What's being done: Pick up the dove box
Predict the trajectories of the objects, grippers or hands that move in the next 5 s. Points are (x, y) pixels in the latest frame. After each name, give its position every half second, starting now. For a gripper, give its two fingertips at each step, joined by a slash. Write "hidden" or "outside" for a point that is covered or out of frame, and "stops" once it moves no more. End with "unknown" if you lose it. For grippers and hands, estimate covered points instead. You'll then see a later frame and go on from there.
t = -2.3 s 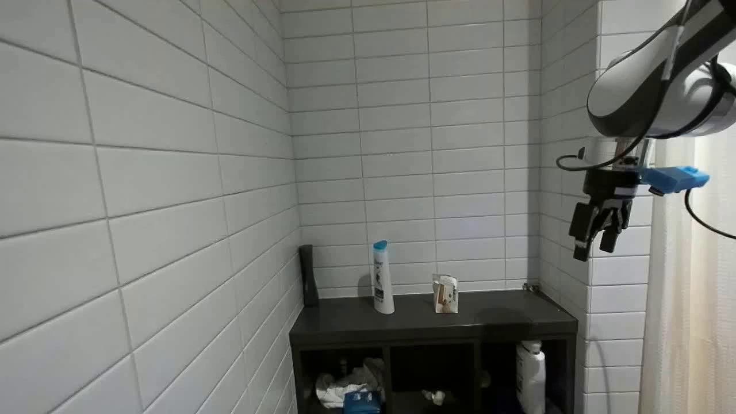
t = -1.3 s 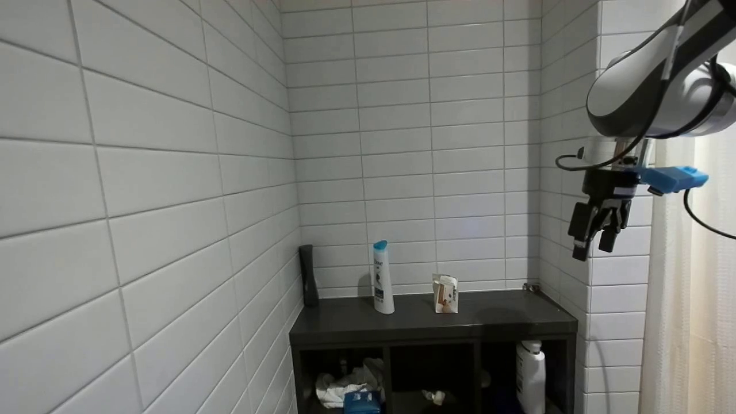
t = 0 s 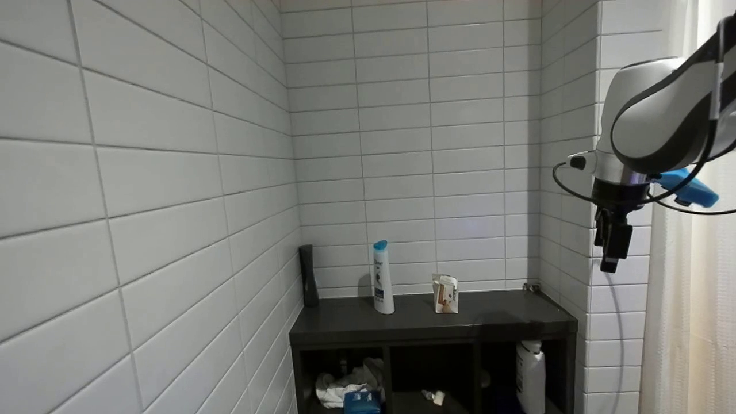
gripper: (599, 249)/(606, 273) (610, 246)/(625, 272) (615, 242)/(634, 269) (616, 241)/(635, 269) (616, 241)/(635, 269) (616, 241)/(635, 269) (616, 241)/(635, 269) (616, 241)/(635, 268) (595, 201)/(615, 226) (544, 171)/(570, 191) (494, 177)/(520, 196)

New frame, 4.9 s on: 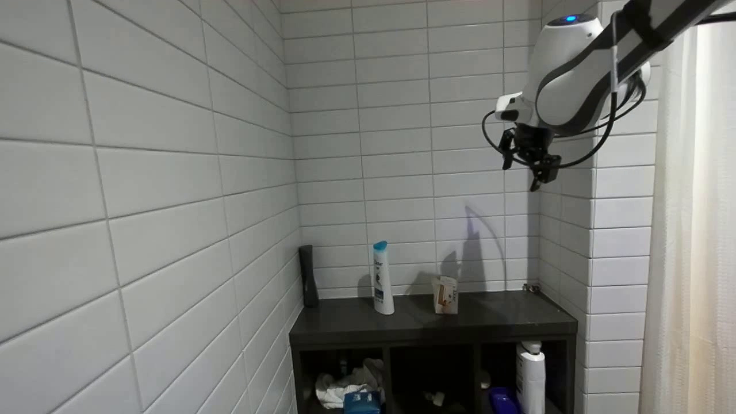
gripper: (506, 171)/(532, 191) (471, 199)/(496, 219) (464, 225)/(492, 244) (456, 247)/(484, 264) (453, 262)/(481, 278) (457, 274)/(483, 290) (447, 259)/(466, 278) (436, 252)/(450, 272) (435, 258)/(445, 278) (438, 260)/(443, 277) (441, 262)/(442, 276)

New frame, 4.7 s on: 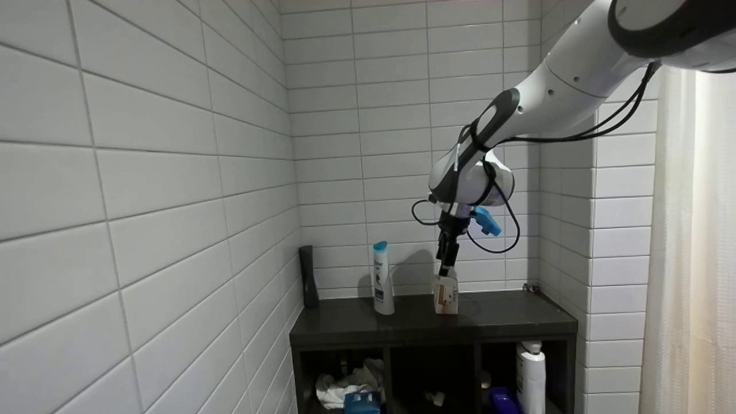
gripper: (439, 261)/(443, 277) (443, 262)/(443, 275) (443, 261)/(443, 276) (466, 276)/(468, 290) (491, 290)/(497, 305) (483, 270)/(490, 286) (464, 255)/(471, 273) (444, 244)/(450, 262) (435, 242)/(439, 259) (438, 244)/(442, 258) (438, 251)/(443, 262)

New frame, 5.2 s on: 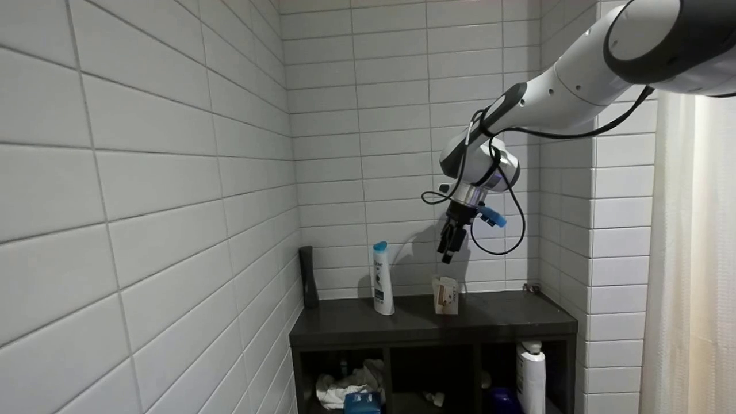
gripper: (440, 254)/(445, 264) (445, 259)/(450, 267) (449, 264)/(451, 271) (448, 267)/(450, 274) (448, 270)/(449, 275) (447, 274)/(448, 278) (448, 278)/(448, 280) (448, 282)/(446, 283) stops

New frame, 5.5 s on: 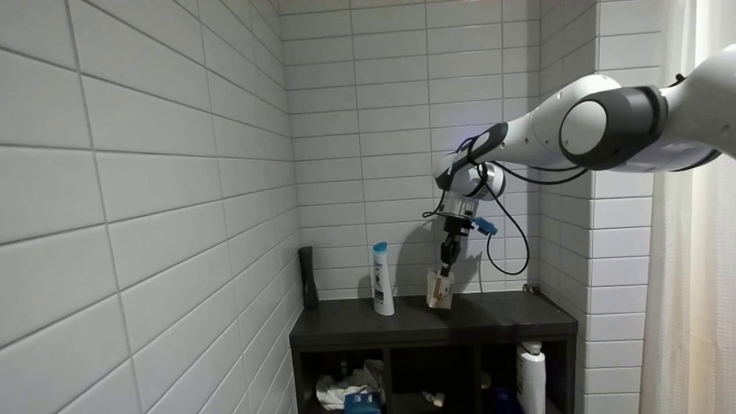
white Dove box: (439, 289) (444, 278) (446, 277) (449, 281) (449, 288) (449, 293) (449, 296) (449, 295) (449, 295) (449, 296) (446, 323)

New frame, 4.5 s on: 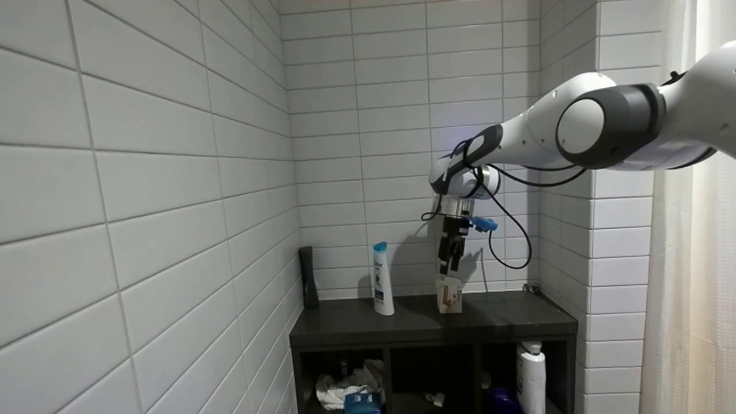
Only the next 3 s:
white Dove box: (450, 294) (446, 321) hidden hidden hidden hidden hidden

